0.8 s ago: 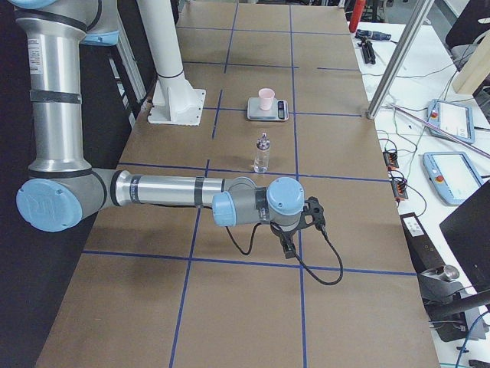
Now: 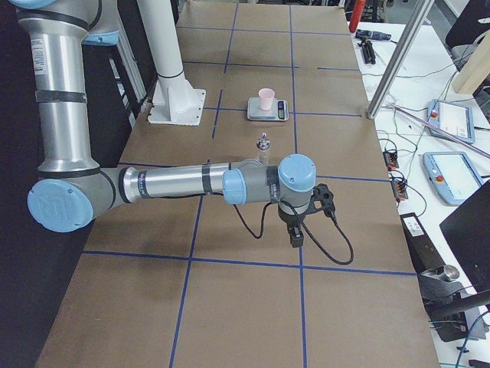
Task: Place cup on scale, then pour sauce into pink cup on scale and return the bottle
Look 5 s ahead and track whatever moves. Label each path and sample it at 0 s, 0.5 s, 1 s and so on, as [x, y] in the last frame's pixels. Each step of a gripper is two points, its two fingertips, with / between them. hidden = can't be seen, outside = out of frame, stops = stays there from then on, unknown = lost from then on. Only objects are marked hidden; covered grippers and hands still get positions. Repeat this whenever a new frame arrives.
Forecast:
robot's left gripper: [287, 1]/[282, 7] [287, 2]/[283, 7] [287, 2]/[282, 8] [287, 2]/[282, 7] [286, 2]/[282, 7] [284, 2]/[279, 7] outside/[277, 6] [275, 2]/[273, 8] [279, 3]/[276, 8] stops
robot's right gripper: [286, 215]/[293, 242] [280, 217]/[286, 243] [275, 219]/[281, 246] [272, 221]/[278, 248] [272, 221]/[278, 247] [272, 217]/[278, 243] [268, 217]/[275, 242] [267, 218]/[274, 243] [267, 217]/[274, 241] [267, 212]/[274, 237] [265, 213]/[271, 238]

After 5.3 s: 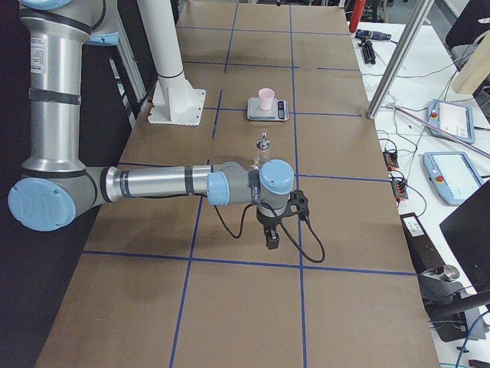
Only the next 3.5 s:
robot's left gripper: [279, 4]/[277, 9] outside/[278, 4] outside/[282, 1] stops
robot's right gripper: [263, 220]/[269, 245] [267, 230]/[273, 255] [272, 229]/[277, 254] [272, 228]/[278, 253] stops

